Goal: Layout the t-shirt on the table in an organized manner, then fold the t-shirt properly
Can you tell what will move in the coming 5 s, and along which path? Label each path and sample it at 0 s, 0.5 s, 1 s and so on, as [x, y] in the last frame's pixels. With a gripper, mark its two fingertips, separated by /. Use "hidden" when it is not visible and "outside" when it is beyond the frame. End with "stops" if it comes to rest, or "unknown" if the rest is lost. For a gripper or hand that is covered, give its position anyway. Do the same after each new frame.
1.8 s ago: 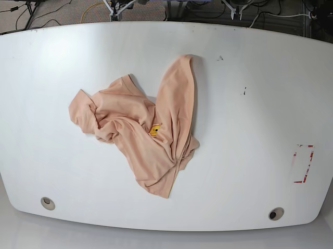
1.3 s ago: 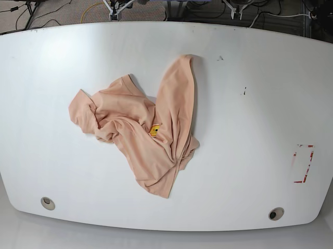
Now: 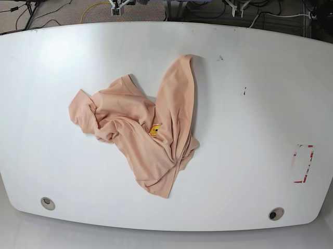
robot's left gripper: [235, 2]/[229, 1] outside outside [270, 3]/[262, 1] [290, 32]/[282, 31] [293, 59]/[273, 58] [294, 73]/[273, 72] [294, 75]/[272, 75] [291, 75]/[270, 74] [276, 75]/[254, 73] [230, 84]/[209, 79]
robot's right gripper: [132, 3]/[130, 3] outside outside outside [97, 22]/[93, 23] [101, 56]/[86, 58] [111, 83]/[96, 86] [130, 79]/[116, 84] [131, 85]/[118, 89] [126, 88]/[124, 89] [125, 85]/[124, 86]

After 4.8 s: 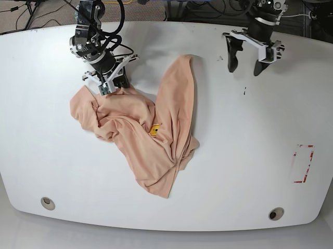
peach t-shirt: [146, 126] [146, 126] [146, 126] [146, 126] [148, 125] [152, 124] [171, 123] [200, 131] [195, 178] [191, 218] [197, 180]
robot's left gripper: [252, 79]/[230, 75] [207, 83]/[187, 74] [198, 84]/[179, 73] [192, 80]/[175, 70] [181, 74]/[179, 73] [205, 77]/[205, 77] [269, 115]/[268, 115] [307, 173]/[306, 173] [331, 219]/[330, 219] outside outside
robot's right gripper: [126, 86]/[124, 87] [125, 85]/[123, 86] [124, 85]/[123, 86] [124, 85]/[123, 86] [123, 89]/[122, 90] [121, 90]/[119, 90] [106, 107]/[104, 108] [91, 151]/[89, 151] [71, 207]/[69, 208] outside [51, 205]/[49, 205]

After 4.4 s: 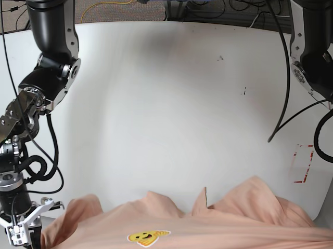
peach t-shirt: [190, 226] [196, 187] [201, 149] [203, 122] [204, 110] [204, 106] [204, 106] [204, 106] [204, 106] [204, 106] [208, 106]
robot's left gripper: outside outside [331, 143]/[330, 143] [326, 96]/[325, 96] [322, 72]/[316, 71] [330, 85]/[310, 82] [323, 139]/[303, 137] [298, 156]/[281, 156] [277, 154]/[261, 157] [256, 156]/[250, 157] [261, 153]/[260, 153]
robot's right gripper: [39, 248]/[36, 248] [47, 221]/[45, 222] [71, 141]/[69, 142] [87, 97]/[85, 97] [90, 83]/[89, 83] [90, 84]/[88, 84] [90, 87]/[89, 87] [93, 89]/[91, 89] stops

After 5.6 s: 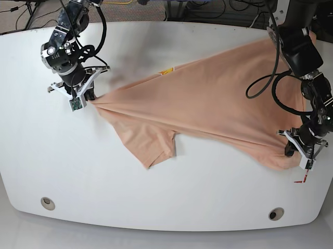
peach t-shirt: [221, 105] [231, 129] [208, 192] [201, 226] [209, 205] [189, 150] [186, 126] [190, 111] [195, 105] [198, 101] [199, 99]
robot's left gripper: [289, 155]/[288, 155] [310, 185]/[309, 185] outside outside [332, 231]/[331, 231] [303, 147]/[302, 147] [296, 98]/[295, 97] [305, 74]/[305, 74] [313, 72]/[312, 72] [322, 69]/[304, 64] [328, 62]/[310, 57]
robot's right gripper: [91, 100]/[89, 100] [84, 135]/[82, 135] [59, 205]/[57, 206] outside [42, 203]/[40, 203] [72, 115]/[70, 115] [91, 73]/[89, 73] [95, 58]/[93, 58] [100, 49]/[89, 51] [105, 41]/[93, 43] [104, 37]/[92, 39]

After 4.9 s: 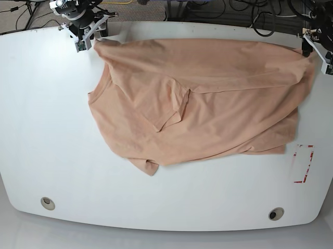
robot's left gripper: [325, 63]/[306, 58] outside/[317, 64] outside/[317, 63] [332, 67]/[312, 62] [326, 70]/[303, 64] [331, 79]/[308, 74] outside/[322, 91] outside/[314, 126] [318, 149]/[298, 153] [298, 141]/[281, 146] [282, 146]/[272, 148]
robot's right gripper: [104, 36]/[93, 38] [91, 38]/[80, 39] [68, 67]/[56, 67] [77, 99]/[61, 99] [96, 115]/[80, 114] [113, 119]/[97, 119] [111, 117]/[110, 117] stops

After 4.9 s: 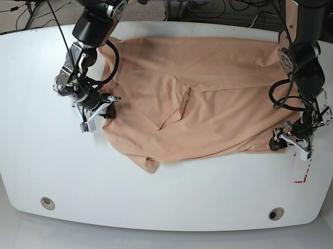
peach t-shirt: [201, 98] [201, 97] [205, 100] [212, 141] [193, 215] [190, 233] [221, 180] [233, 147] [236, 142] [237, 140] [238, 140]
robot's left gripper: [287, 145]/[272, 149] [274, 146]/[274, 146] [289, 157]/[288, 157] [305, 195]/[304, 195] outside outside outside [323, 115]/[322, 115] [314, 98]/[313, 98] stops
robot's right gripper: [112, 116]/[111, 116] [112, 116]/[111, 116] [107, 121]/[105, 121] [98, 163]/[97, 163] [60, 248]/outside outside [59, 169]/[58, 169] [89, 99]/[87, 100] [119, 107]/[100, 113] [162, 126]/[138, 139] [161, 121]/[157, 123]

